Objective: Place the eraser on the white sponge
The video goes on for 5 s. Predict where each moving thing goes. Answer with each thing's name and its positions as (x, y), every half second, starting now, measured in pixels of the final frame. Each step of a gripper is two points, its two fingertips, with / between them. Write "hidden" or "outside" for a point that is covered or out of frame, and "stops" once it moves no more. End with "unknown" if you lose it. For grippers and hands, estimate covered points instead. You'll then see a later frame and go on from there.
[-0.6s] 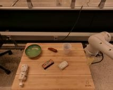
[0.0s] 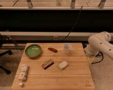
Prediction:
robot's right gripper: (87, 65)/(84, 52) (87, 65)/(84, 52) (87, 65)/(84, 52) (85, 65)/(82, 52) (80, 65)/(76, 53) (74, 65)/(69, 53) (70, 66)/(64, 54) (65, 67)/(59, 56) (60, 67)/(54, 57) (57, 67)/(50, 57) (55, 67)/(47, 57)

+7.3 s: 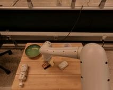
orange and black eraser: (48, 64) (48, 64) (48, 64) (47, 64) (47, 64) (48, 63) (50, 62) (52, 61) (55, 60) (57, 60) (58, 59)
robot's right gripper: (51, 66)/(42, 61) (52, 66)/(43, 61) (52, 66)/(43, 61) (51, 66)/(45, 62) (48, 64)/(47, 63) (47, 61)/(47, 61) (49, 57)/(49, 57) (54, 57)/(54, 57) (56, 58)/(56, 57) (58, 58)/(57, 58) (59, 59)/(59, 58)

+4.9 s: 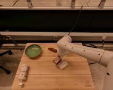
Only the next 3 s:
orange and black eraser: (58, 59) (59, 59) (60, 60) (62, 61) (63, 62) (63, 62) (64, 62)
robot's right gripper: (59, 59)/(59, 58) (60, 59)/(60, 59) (60, 59)/(60, 59) (63, 61)/(62, 60) (66, 64)/(61, 58) (69, 66)/(61, 57) (70, 65)/(62, 56)

